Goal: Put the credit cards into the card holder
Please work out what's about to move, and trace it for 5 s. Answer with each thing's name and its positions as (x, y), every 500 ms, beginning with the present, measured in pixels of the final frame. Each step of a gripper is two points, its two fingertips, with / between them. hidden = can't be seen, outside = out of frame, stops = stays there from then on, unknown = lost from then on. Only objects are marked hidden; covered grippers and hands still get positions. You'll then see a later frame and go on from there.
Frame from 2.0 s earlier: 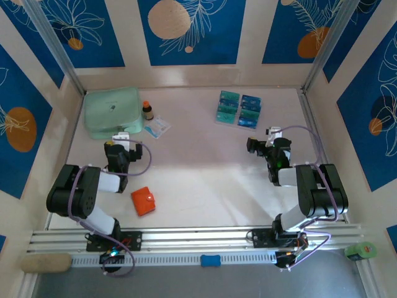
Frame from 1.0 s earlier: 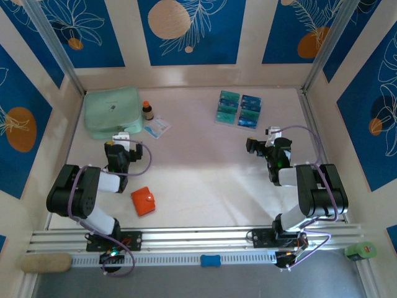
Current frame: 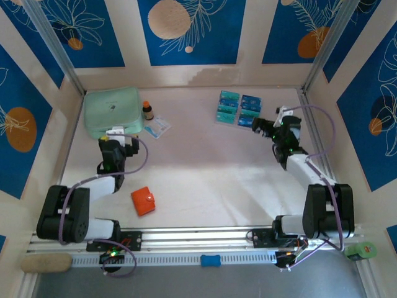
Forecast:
red card holder: (143, 201) (143, 201) (143, 201) (143, 201) (143, 201) (143, 201) (147, 193) (176, 160) (189, 140) stops
robot's left gripper: (108, 137)/(131, 136) (107, 139)/(128, 131) (113, 153)/(133, 144) (114, 154)/(134, 145) (114, 154)/(133, 145) (114, 155)/(133, 146) (116, 155)/(135, 146) (134, 143)/(148, 133) (165, 136)/(175, 126) (179, 130)/(185, 122) (184, 126)/(187, 121)
robot's right gripper: (259, 120)/(279, 124) (231, 129)/(243, 134) (180, 187)/(186, 188) (162, 197)/(167, 198) (154, 203)/(160, 204) (149, 205)/(155, 206) (154, 202)/(155, 202) (183, 158)/(183, 158) (196, 146)/(197, 146) stops

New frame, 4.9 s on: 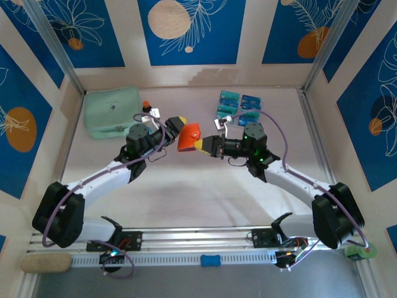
red card holder: (189, 138) (189, 136) (187, 137) (186, 139) (185, 142) (184, 145) (184, 145) (188, 142) (194, 139) (194, 136) (195, 133)
robot's left gripper: (182, 126)/(186, 121) (185, 127)/(188, 122) (186, 126)/(187, 125) (184, 130)/(185, 129) (183, 133)/(184, 132) (182, 134)/(183, 134) (183, 135)/(184, 134) (185, 130)/(186, 129) (190, 129)/(190, 128) (190, 126)/(190, 125) (192, 123)/(192, 122)
robot's right gripper: (195, 144)/(195, 144) (196, 145)/(196, 145) (196, 145)/(196, 146) (203, 140)/(211, 143) (187, 146)/(199, 146) (190, 146)/(196, 145) (205, 152)/(205, 152) (215, 149)/(219, 150) (200, 132)/(210, 136) (207, 136)/(211, 138) (207, 136)/(210, 140)

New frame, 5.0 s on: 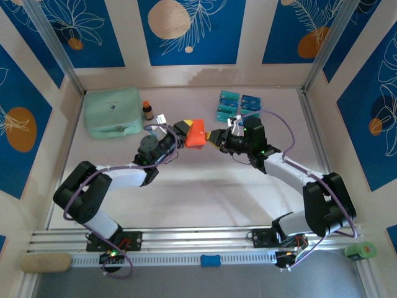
red card holder: (195, 133) (198, 129) (200, 128) (202, 127) (203, 130) (205, 135) (207, 140) (204, 149) (201, 158) (198, 166) (197, 170)
robot's left gripper: (191, 123)/(192, 122) (194, 118)/(194, 117) (196, 118)/(196, 117) (197, 117)/(197, 116) (198, 117)/(197, 115) (188, 126)/(190, 116) (180, 114)/(199, 111) (185, 130)/(207, 138) (175, 139)/(196, 148) (168, 149)/(188, 158) (167, 154)/(186, 164)
robot's right gripper: (207, 137)/(210, 140) (208, 133)/(209, 137) (209, 131)/(210, 135) (209, 130)/(209, 132) (208, 131)/(208, 131) (212, 135)/(212, 135) (212, 141)/(212, 141) (209, 148)/(209, 148) (208, 155)/(208, 155) (206, 165)/(206, 165) (204, 170)/(206, 173)

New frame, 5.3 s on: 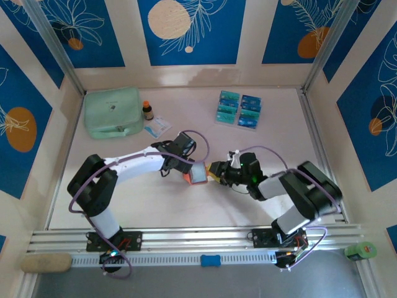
red card holder: (195, 173) (194, 173) (193, 173) (191, 174) (189, 174) stops
robot's left gripper: (166, 153)/(185, 164) (164, 155)/(183, 165) (164, 153)/(184, 163) (161, 159)/(180, 170) (158, 162)/(177, 173) (158, 160)/(177, 171) (159, 160)/(177, 171) (156, 163)/(175, 173) (161, 158)/(182, 166) (185, 151)/(205, 152) (184, 166)/(201, 163)
robot's right gripper: (208, 168)/(211, 172) (205, 162)/(207, 163) (200, 171)/(200, 171) (200, 170)/(200, 171) (202, 173)/(203, 173) (200, 164)/(201, 164) (210, 169)/(211, 169) (212, 171)/(212, 171) stops

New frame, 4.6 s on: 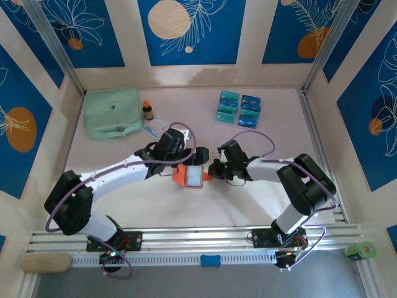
robot's left gripper: (187, 154)/(206, 154) (182, 166)/(200, 164) (175, 173)/(193, 173) (173, 172)/(192, 173) (172, 172)/(191, 173) (170, 172)/(189, 173) (170, 173)/(189, 174) (170, 171)/(190, 172) (171, 169)/(191, 171) (169, 174)/(189, 177) (169, 174)/(188, 177)
robot's right gripper: (210, 172)/(210, 172) (210, 172)/(210, 172) (210, 173)/(210, 173) (209, 173)/(210, 173) (210, 173)/(210, 173) (211, 173)/(211, 173) (211, 173)/(212, 173) (214, 171)/(214, 171) (203, 161)/(204, 161) (197, 167)/(197, 167) (196, 169)/(197, 170)

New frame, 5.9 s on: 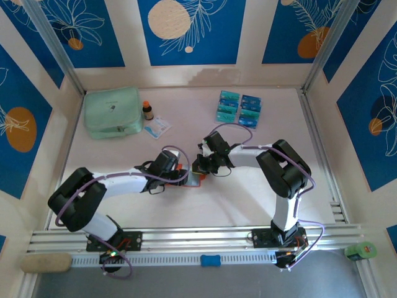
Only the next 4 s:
robot's left gripper: (170, 173)/(185, 176) (172, 174)/(184, 176) (173, 174)/(184, 176) (173, 174)/(184, 176) (167, 167)/(186, 170) (161, 168)/(180, 171) (160, 174)/(179, 177) stops
robot's right gripper: (193, 171)/(193, 171) (191, 167)/(196, 168) (190, 167)/(197, 170) (189, 166)/(196, 169) (184, 164)/(191, 167) (174, 162)/(182, 165) (175, 164)/(183, 168) (186, 147)/(193, 152) (241, 118)/(249, 124)

